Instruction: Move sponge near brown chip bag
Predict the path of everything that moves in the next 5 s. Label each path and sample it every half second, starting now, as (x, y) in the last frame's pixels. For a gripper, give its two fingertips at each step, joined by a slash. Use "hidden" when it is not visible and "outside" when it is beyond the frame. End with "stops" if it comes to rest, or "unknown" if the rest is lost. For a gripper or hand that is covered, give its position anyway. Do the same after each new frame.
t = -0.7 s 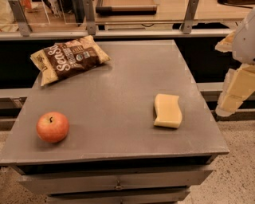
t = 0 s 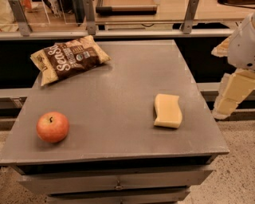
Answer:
yellow sponge: (168, 111) (168, 111) (168, 111) (168, 111) (168, 111) (168, 111) (167, 110) (167, 109) (167, 110) (165, 105) (159, 91)
robot gripper: (218, 117)/(212, 53) (204, 122)/(195, 63) (194, 127)/(183, 72) (187, 130)/(177, 78) (184, 131)/(175, 81) (180, 133)/(172, 85) (176, 129)/(171, 89) (174, 125)/(170, 94) (174, 124)/(169, 94) (171, 119)/(167, 90) (166, 105)/(162, 75)

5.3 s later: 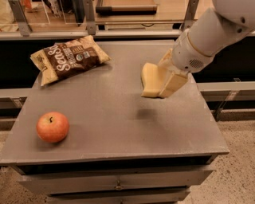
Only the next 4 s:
yellow sponge: (155, 81) (139, 71) (124, 66) (113, 67) (101, 68) (101, 72) (101, 75) stops
robot gripper: (162, 96)/(158, 66) (145, 86)/(142, 56) (130, 81)/(127, 51) (119, 80)/(115, 53) (108, 80)/(103, 55) (108, 84)/(103, 49) (108, 88)/(103, 44) (114, 83)/(109, 38) (129, 72)/(125, 27)

